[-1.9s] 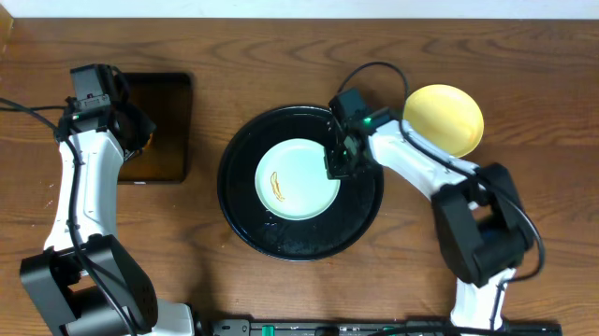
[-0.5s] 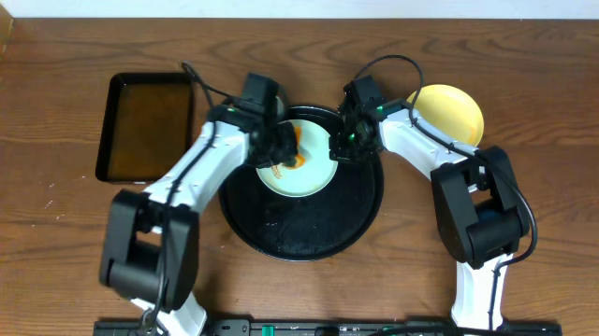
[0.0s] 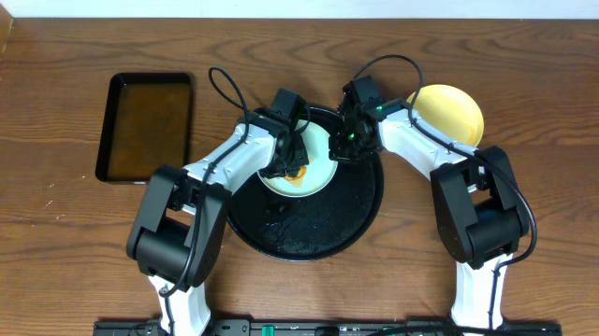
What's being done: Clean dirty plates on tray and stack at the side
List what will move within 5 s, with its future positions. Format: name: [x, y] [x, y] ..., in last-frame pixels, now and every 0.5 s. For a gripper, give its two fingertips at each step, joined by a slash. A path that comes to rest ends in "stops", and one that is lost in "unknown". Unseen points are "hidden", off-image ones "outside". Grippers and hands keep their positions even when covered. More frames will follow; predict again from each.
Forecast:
orange and green sponge: [294, 165] [279, 164] [304, 143] [289, 153] [268, 153] [294, 152] [283, 156] [271, 159] [284, 159] [283, 163] [261, 147]
robot's left gripper: [288, 166]/[290, 166] [261, 165]/[262, 165] [301, 144]/[303, 144] [289, 155]/[290, 154] [258, 154]/[259, 153] [296, 146]/[298, 146] [267, 161]/[269, 161] [250, 160]/[252, 160] [292, 171]/[293, 171] [269, 160]/[271, 159] [257, 148]/[258, 148]

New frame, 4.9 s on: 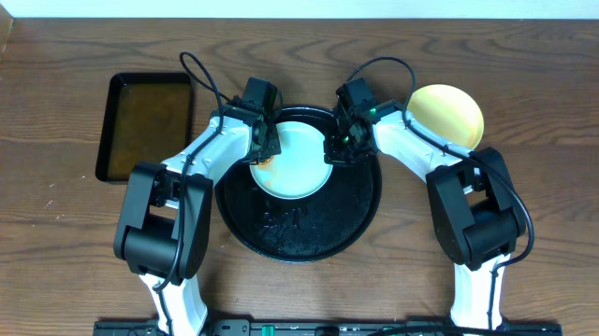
pale green plate: [291, 160] [291, 161] [292, 161] [292, 161] [294, 161] [317, 156] [318, 148] [314, 129] [312, 135] [317, 147] [370, 116]
orange and green sponge: [265, 151] [247, 129] [301, 172] [276, 169] hidden [170, 133] [165, 127] [164, 131] [159, 138] stops
robot's left gripper: [257, 149]/[259, 149] [246, 124]/[248, 123] [299, 178]/[300, 177] [261, 179]/[263, 179] [228, 137]/[230, 137] [169, 132]/[170, 131] [158, 125]/[160, 124] [156, 139]/[157, 138] stops
robot's right gripper: [331, 161]/[331, 161] [332, 161]/[332, 161] [332, 161]/[332, 161] [332, 161]/[332, 161] [333, 162]/[333, 162] [362, 151]/[362, 151] [354, 133]/[354, 133] [339, 109]/[339, 109] [326, 117]/[326, 117] [350, 129]/[350, 129] [423, 112]/[423, 112]

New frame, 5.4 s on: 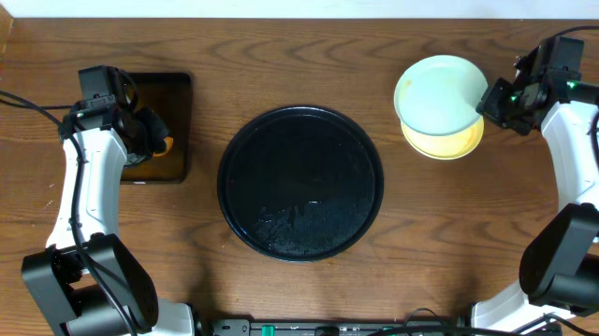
pale green plate: [441, 95] [443, 120] stops
orange and green sponge: [159, 138] [159, 138] [153, 124] [148, 137] [146, 148] stops
robot's left gripper: [154, 141]/[155, 140] [154, 141]/[155, 139] [148, 128]/[149, 127] [143, 143]/[169, 124] [123, 133]/[153, 110] [117, 145]/[151, 118] stops
robot's right gripper: [484, 107]/[484, 107] [472, 120]/[480, 126] [394, 112]/[427, 126] [321, 144]/[358, 141] [341, 144]/[386, 135] [375, 202]/[425, 187] [375, 205]/[425, 190] [369, 194]/[416, 176] [387, 190]/[430, 165] [416, 193]/[465, 175] [440, 188]/[495, 182]

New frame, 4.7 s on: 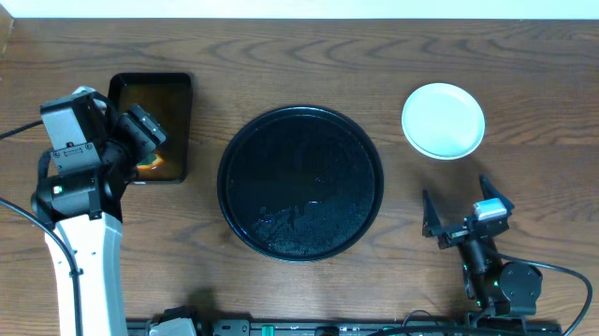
robot's left gripper: [117, 145]/[152, 118] [117, 145]/[152, 118] [117, 145]/[152, 118] [117, 145]/[152, 118] [125, 167]/[160, 140] [145, 198]/[177, 173] [178, 193]/[215, 187] [186, 199]/[223, 198] [178, 193]/[219, 193] [181, 189]/[223, 192] [173, 191]/[215, 190]
robot's right gripper: [426, 189]/[479, 176] [445, 190]/[499, 188] stops

